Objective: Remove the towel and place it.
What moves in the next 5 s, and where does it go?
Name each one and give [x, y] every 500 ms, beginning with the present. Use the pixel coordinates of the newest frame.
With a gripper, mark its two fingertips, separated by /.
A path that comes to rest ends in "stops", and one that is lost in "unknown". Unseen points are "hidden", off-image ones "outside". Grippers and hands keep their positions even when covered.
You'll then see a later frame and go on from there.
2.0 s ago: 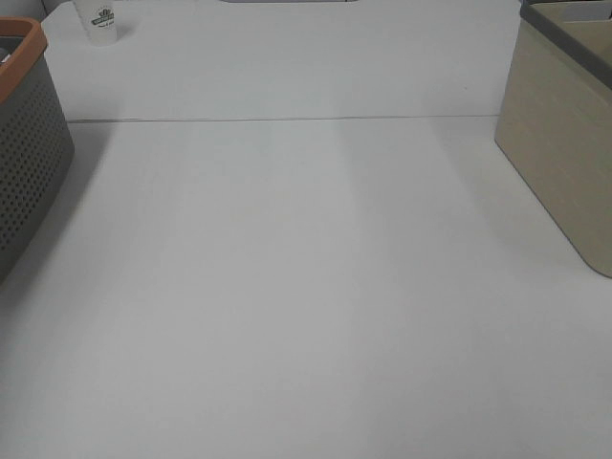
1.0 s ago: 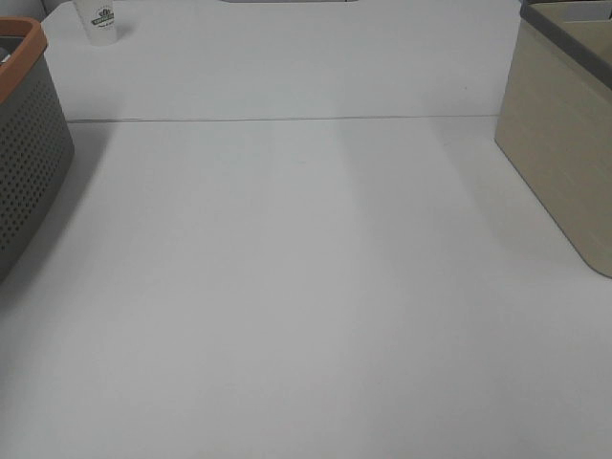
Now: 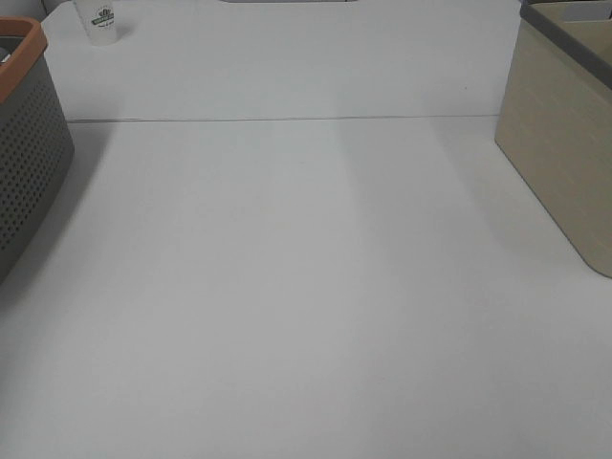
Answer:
dark grey towel: hidden hidden hidden hidden [19, 23] [73, 30] [203, 45] [245, 108] [275, 115] [276, 117] [273, 119]
right gripper: outside outside outside outside outside outside outside outside [556, 203]/[600, 153] [452, 211]/[489, 170] [333, 221]/[361, 189]

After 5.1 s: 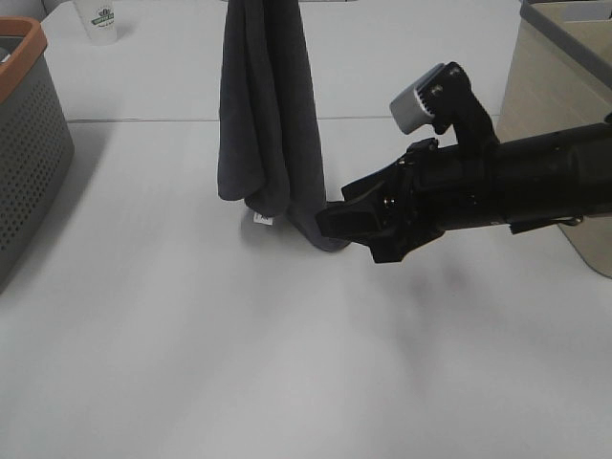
dark grey towel: [273, 120] [274, 120] [276, 120] [277, 119] [276, 119] [280, 111] [284, 103] [288, 93] [291, 80] [294, 66] [290, 57]
right gripper: [318, 222]/[343, 191] [298, 211]/[322, 187] [279, 200]/[300, 182] [269, 203]/[289, 188] [280, 211]/[285, 204] [348, 164]/[351, 155] [415, 116]/[418, 106] [460, 84]/[462, 74] outside outside outside

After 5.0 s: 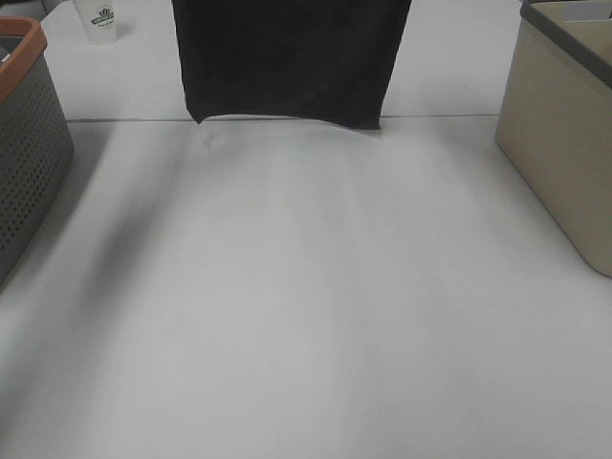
dark grey towel: [290, 57] [310, 131] [285, 188] [287, 208] [285, 230] stops
left gripper: outside [177, 115]/[179, 122] [147, 213]/[149, 223] [147, 234]/[148, 243] [161, 222]/[162, 231] [143, 140]/[139, 149] [121, 49]/[109, 57] [109, 0]/[93, 8] outside outside outside
right gripper: outside [448, 101]/[451, 91] [421, 229]/[423, 222] [430, 284]/[432, 277] [426, 309]/[440, 279] outside outside outside outside outside outside

